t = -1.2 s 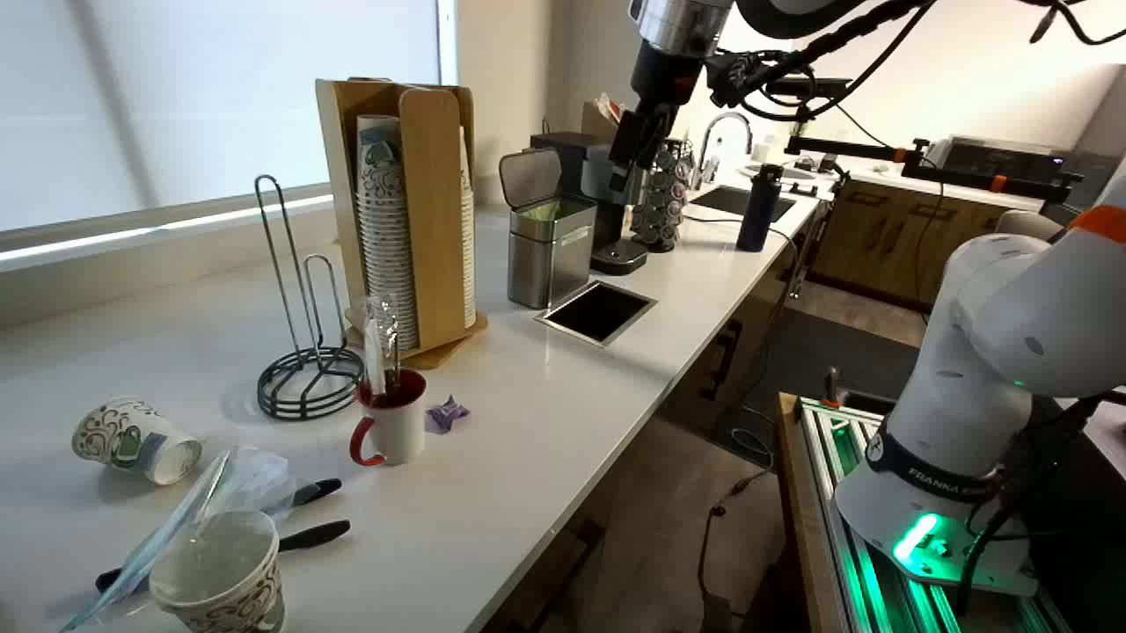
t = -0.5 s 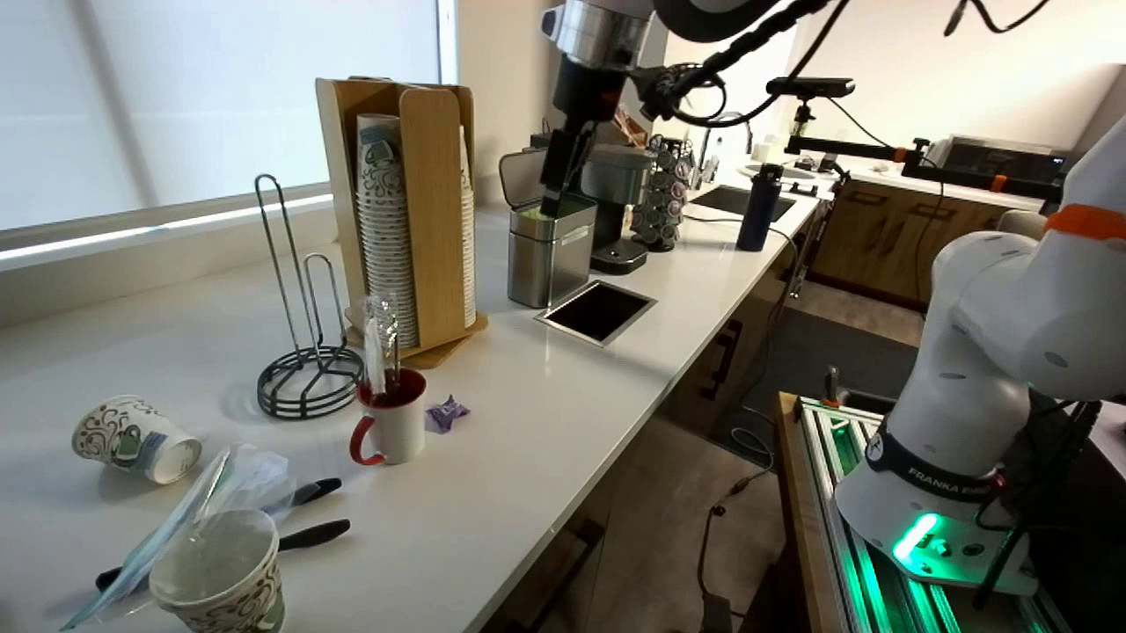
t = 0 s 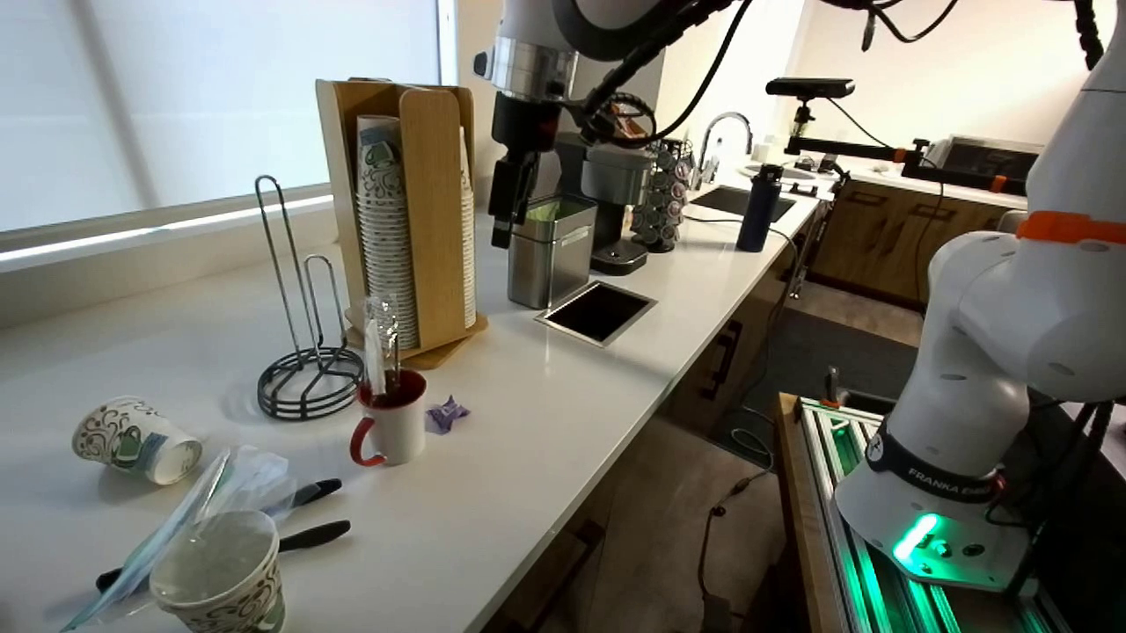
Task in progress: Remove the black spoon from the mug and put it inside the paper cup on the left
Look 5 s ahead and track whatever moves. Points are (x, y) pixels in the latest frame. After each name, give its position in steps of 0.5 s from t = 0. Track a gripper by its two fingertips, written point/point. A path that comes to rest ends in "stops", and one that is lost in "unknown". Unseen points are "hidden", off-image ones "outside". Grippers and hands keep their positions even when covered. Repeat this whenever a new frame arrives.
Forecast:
black plastic spoon: (392, 406) (392, 406) (392, 406) (392, 406) (392, 406) (392, 406) (395, 411) (398, 405) (391, 383) (369, 364) (354, 354)
gripper: (516, 223)/(502, 246) (487, 263)/(477, 286) (486, 312)/(478, 337) (477, 319)/(468, 344) (452, 349)/(444, 381) (426, 369)/(418, 400) (428, 390)/(426, 399) (440, 384)/(440, 386) (435, 339)/(434, 341) (413, 307)/(414, 308) (400, 308)/(402, 309)

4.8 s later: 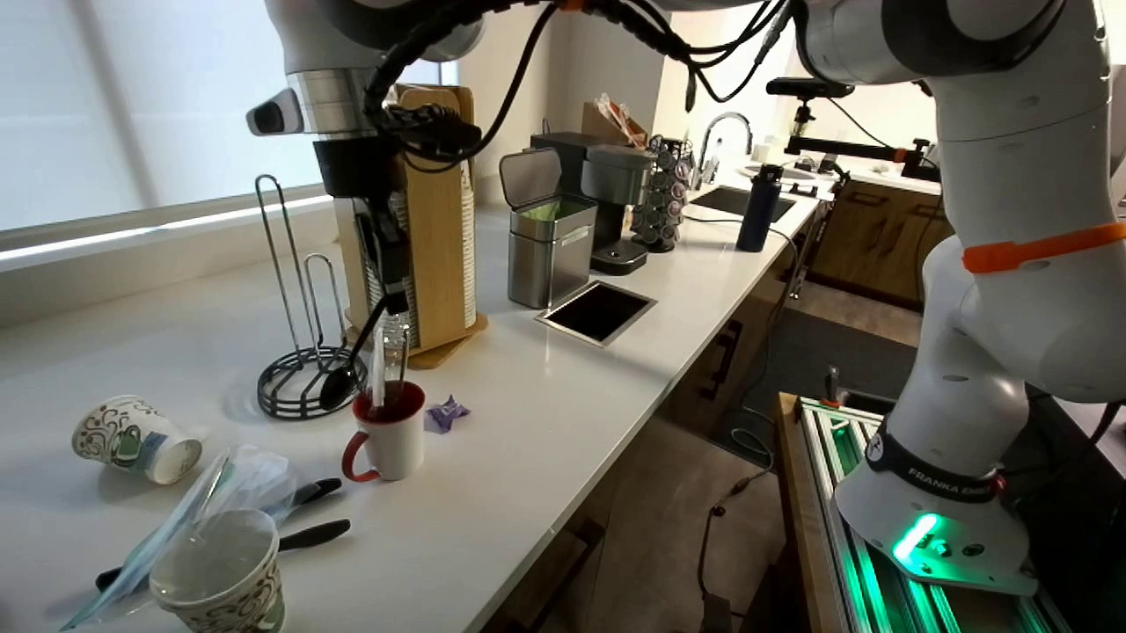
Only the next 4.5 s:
black plastic spoon: (355, 353) (350, 357) (318, 385) (280, 428) (266, 442) (269, 474) (264, 510) (287, 531) (285, 536) (270, 558)
patterned paper cup: (222, 577) (222, 577) (222, 577) (222, 577) (222, 577) (224, 578) (233, 578) (257, 574) (256, 576) (236, 584)
clear zip bag: (199, 522) (199, 522) (199, 522) (199, 522) (199, 522) (199, 522) (208, 523) (229, 518) (227, 524) (202, 540)
gripper: (399, 309)/(401, 310) (393, 308)/(395, 310) (364, 325)/(365, 327) (323, 359)/(325, 361) (309, 368)/(312, 370) (308, 401)/(310, 403) (295, 434)/(298, 436) (313, 464)/(316, 466) (305, 456)/(309, 457) (294, 447)/(312, 452)

